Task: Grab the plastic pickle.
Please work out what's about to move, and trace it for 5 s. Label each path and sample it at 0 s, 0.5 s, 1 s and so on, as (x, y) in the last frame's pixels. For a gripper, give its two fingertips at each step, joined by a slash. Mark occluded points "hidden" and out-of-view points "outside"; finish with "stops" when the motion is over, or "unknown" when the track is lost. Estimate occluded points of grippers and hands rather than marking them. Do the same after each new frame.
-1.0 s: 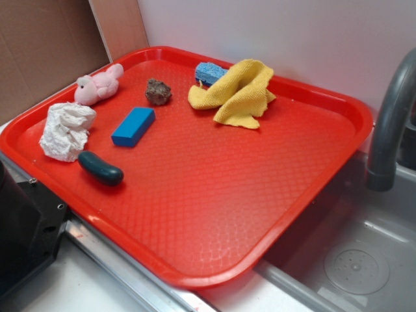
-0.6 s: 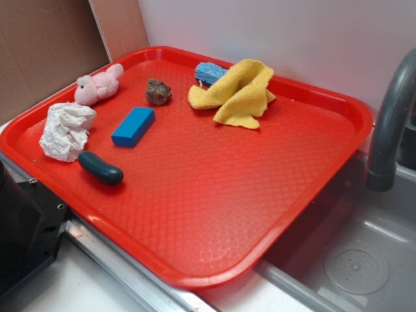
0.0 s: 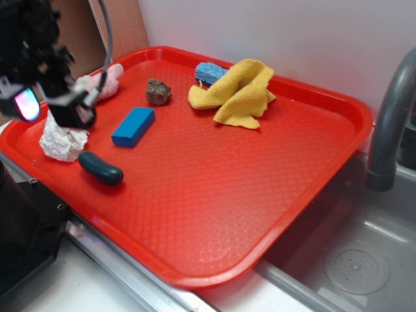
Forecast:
dark green plastic pickle: (100, 168) (100, 168) (89, 174) (85, 177) (80, 181) (82, 181) (82, 181) (82, 181) (82, 181) (84, 178) (99, 175)
black robot gripper: (29, 118)/(64, 122) (78, 154)/(123, 147) (92, 159)/(139, 153) (73, 139)/(118, 136) (55, 118)/(96, 120) (73, 124)/(97, 141) (74, 133)/(88, 157) (62, 153)/(92, 167) (53, 179)/(94, 179) (64, 178)/(106, 179) (86, 164)/(119, 172)

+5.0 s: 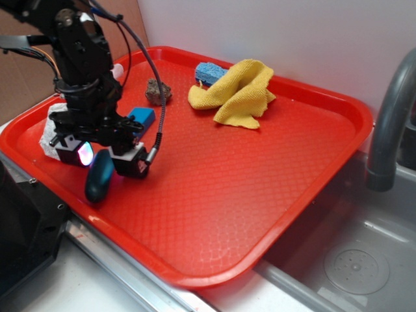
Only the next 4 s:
dark green plastic pickle: (99, 175) (85, 177) (73, 170) (76, 170) (76, 170) (76, 170) (82, 171) (87, 156) (84, 131)
crumpled white paper towel: (67, 131) (65, 132) (65, 132) (65, 132) (65, 132) (65, 132) (68, 131) (74, 129) (79, 127)
black robot gripper: (86, 164)/(119, 172) (89, 160)/(111, 171) (91, 156)/(109, 168) (78, 138)/(99, 157) (50, 154)/(81, 163) (45, 165)/(81, 165) (61, 168)/(96, 168) (75, 152)/(103, 157) (83, 122)/(101, 133)

